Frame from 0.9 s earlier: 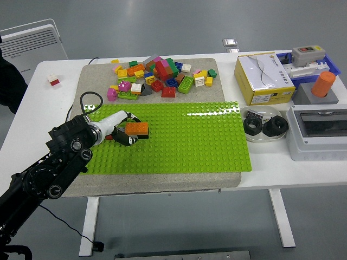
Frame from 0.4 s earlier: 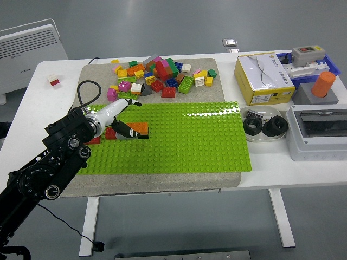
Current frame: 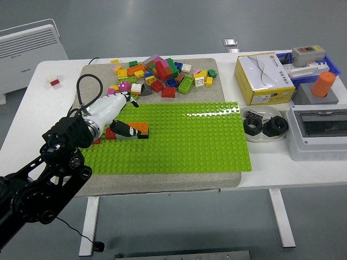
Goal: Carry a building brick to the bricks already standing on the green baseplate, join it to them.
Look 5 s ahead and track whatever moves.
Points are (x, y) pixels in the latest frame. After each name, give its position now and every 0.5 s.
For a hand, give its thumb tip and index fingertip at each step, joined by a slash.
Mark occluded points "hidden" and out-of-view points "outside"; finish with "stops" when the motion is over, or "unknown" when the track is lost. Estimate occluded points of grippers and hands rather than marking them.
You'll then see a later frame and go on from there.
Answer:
left robot hand: (140, 132)/(138, 107) (161, 133)/(146, 114) (153, 139)/(138, 121) (152, 141)/(136, 124) (151, 142)/(136, 125) (151, 144)/(136, 126) (151, 146)/(137, 128) (154, 131)/(139, 111) (122, 111)/(108, 85) (91, 112)/(85, 76) (73, 123)/(73, 85)

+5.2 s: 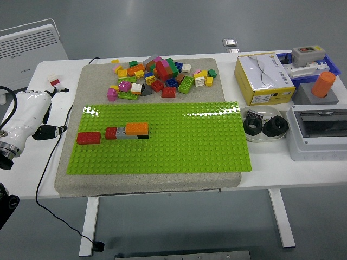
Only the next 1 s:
left robot hand: (67, 128)/(69, 90) (73, 141)/(80, 118) (79, 147)/(86, 126)

